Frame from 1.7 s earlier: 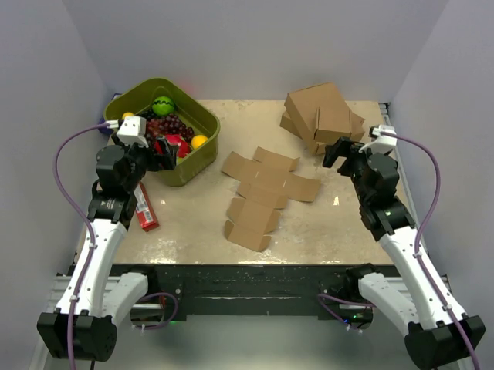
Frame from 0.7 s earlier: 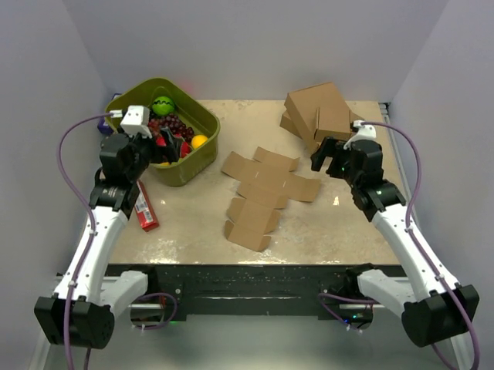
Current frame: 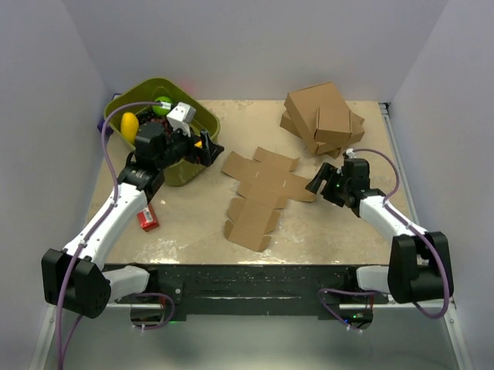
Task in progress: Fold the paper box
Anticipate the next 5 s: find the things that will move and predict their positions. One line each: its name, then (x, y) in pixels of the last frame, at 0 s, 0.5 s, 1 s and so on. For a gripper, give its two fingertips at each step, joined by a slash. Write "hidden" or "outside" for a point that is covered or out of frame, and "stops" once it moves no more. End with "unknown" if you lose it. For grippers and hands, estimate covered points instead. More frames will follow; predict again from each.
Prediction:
brown cardboard box blank: (262, 193) (264, 194) (267, 195) (266, 192) (262, 181) (257, 170) (253, 163) (251, 163) (253, 162) (263, 160) (268, 166)
robot's left gripper: (202, 138)/(223, 147) (203, 138)/(224, 147) (204, 139)/(225, 147) (205, 140)/(225, 149) (198, 134)/(212, 144) (195, 131)/(207, 146) (182, 128)/(194, 141) (190, 135)/(199, 148) (201, 143)/(204, 150) (211, 149)/(211, 149) (223, 163)/(223, 163)
robot's right gripper: (307, 187)/(324, 195) (307, 188)/(317, 194) (309, 188)/(310, 189) (314, 172)/(314, 172) (315, 155)/(315, 155) (305, 152)/(305, 151) (306, 148)/(306, 148) (307, 148)/(307, 147) (307, 148)/(307, 148) (309, 144)/(311, 142) (314, 157)/(333, 162)

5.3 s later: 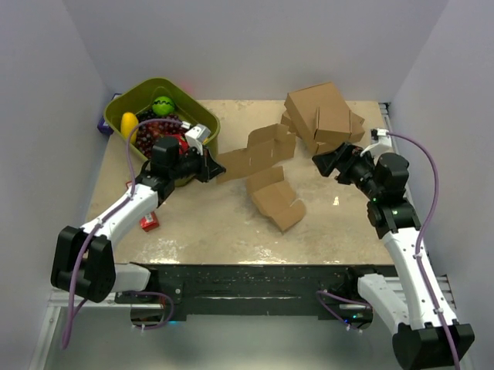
brown cardboard box blank: (268, 172) (274, 187) (276, 191) (276, 192) (276, 195) (283, 191) (292, 186) (293, 187) (293, 189) (292, 189) (288, 192)
robot's left gripper: (225, 169)/(225, 169) (234, 176)/(234, 176) (237, 179)/(237, 179) (237, 180)/(237, 180) (235, 180)/(235, 180) (236, 185)/(236, 185) (227, 171)/(241, 187) (232, 158)/(249, 176) (253, 175)/(267, 193) (260, 182)/(274, 198) (265, 191)/(265, 191)
robot's right gripper: (314, 157)/(333, 161) (275, 152)/(287, 163) (277, 145)/(286, 161) (277, 145)/(285, 160) (280, 159)/(284, 166) (277, 163)/(277, 163) (280, 163)/(280, 163) (287, 165)/(287, 165) stops

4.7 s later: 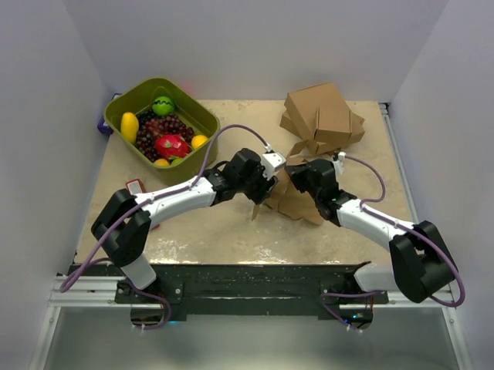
brown cardboard box blank: (291, 190) (286, 193) (281, 197) (278, 199) (277, 198) (277, 197) (277, 197) (277, 195) (276, 192) stops
robot's left gripper: (261, 186)/(269, 195) (264, 191)/(264, 191) (247, 191)/(247, 191) (245, 193)/(245, 193) (243, 192)/(243, 192) stops
robot's right gripper: (287, 168)/(287, 168) (281, 158)/(290, 172) (276, 171)/(293, 173) (257, 208)/(276, 200) (250, 217)/(269, 207) (252, 211)/(265, 206) (255, 204)/(264, 202) (263, 200)/(272, 199) (261, 198)/(280, 198) (271, 191)/(289, 192) (247, 189)/(260, 191)

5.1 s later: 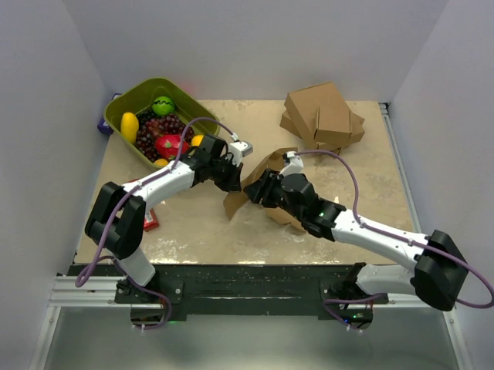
brown cardboard box blank: (275, 190) (275, 190) (275, 190) (273, 195) (272, 200) (270, 205) (270, 206) (271, 207) (273, 206) stops
robot's left gripper: (241, 189)/(241, 189) (241, 189)/(241, 189) (241, 189)/(241, 189) (240, 189)/(240, 189) (240, 189)/(240, 189) (232, 195)/(232, 195) (231, 195)/(231, 195) (233, 196)/(233, 196) (234, 198)/(234, 198) (237, 196)/(238, 198) (235, 189)/(243, 205)
robot's right gripper: (245, 189)/(256, 190) (236, 185)/(245, 186) (245, 175)/(254, 177) (249, 170)/(267, 171) (268, 167)/(291, 168) (271, 175)/(293, 173) (260, 175)/(278, 182) (260, 177)/(270, 182) (264, 182)/(269, 185) stops

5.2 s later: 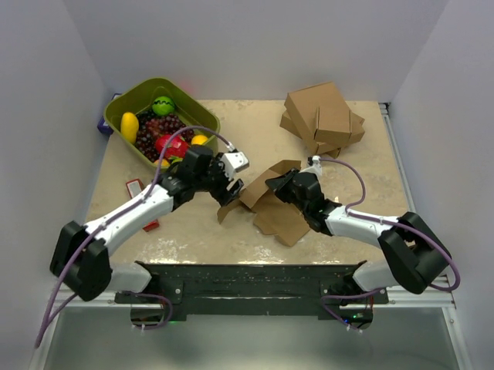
brown cardboard box blank: (275, 203) (275, 203) (280, 202) (281, 202) (283, 200) (284, 197) (285, 195) (285, 195) (288, 195) (291, 196) (294, 198)
robot's left gripper: (229, 179)/(240, 195) (205, 194)/(222, 202) (224, 205)/(239, 215) (234, 208)/(246, 216) (244, 206)/(253, 212) (251, 209)/(259, 215) (253, 209)/(262, 214) (255, 210)/(264, 215) (259, 208)/(266, 211) (265, 204)/(273, 207) (263, 203)/(273, 206)

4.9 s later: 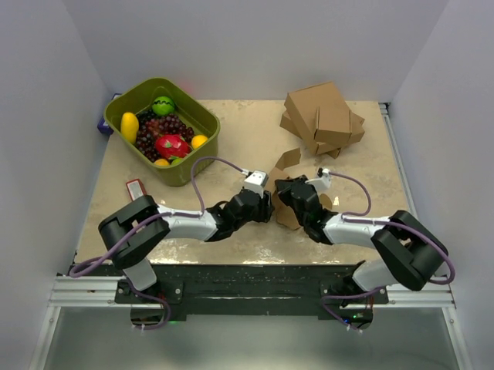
brown cardboard box blank: (293, 197) (296, 201) (296, 207) (296, 208) (296, 208) (296, 208) (284, 212) (266, 207) (248, 199) (239, 195) (238, 196)
robot's left gripper: (263, 203)/(273, 206) (262, 203)/(273, 207) (260, 203)/(269, 206) (260, 203)/(269, 207) (260, 204)/(268, 208) (259, 204)/(268, 208) (258, 202)/(262, 204) (251, 192)/(253, 193) (233, 183)/(235, 184) (227, 178)/(228, 179) (228, 178)/(229, 178)
robot's right gripper: (276, 182)/(277, 183) (278, 185)/(279, 186) (279, 190)/(279, 190) (279, 189)/(279, 189) (279, 189)/(279, 190) (280, 190)/(280, 190) (278, 189)/(284, 195) (275, 186)/(293, 194) (283, 184)/(307, 183) (283, 198)/(305, 195) (287, 193)/(288, 193)

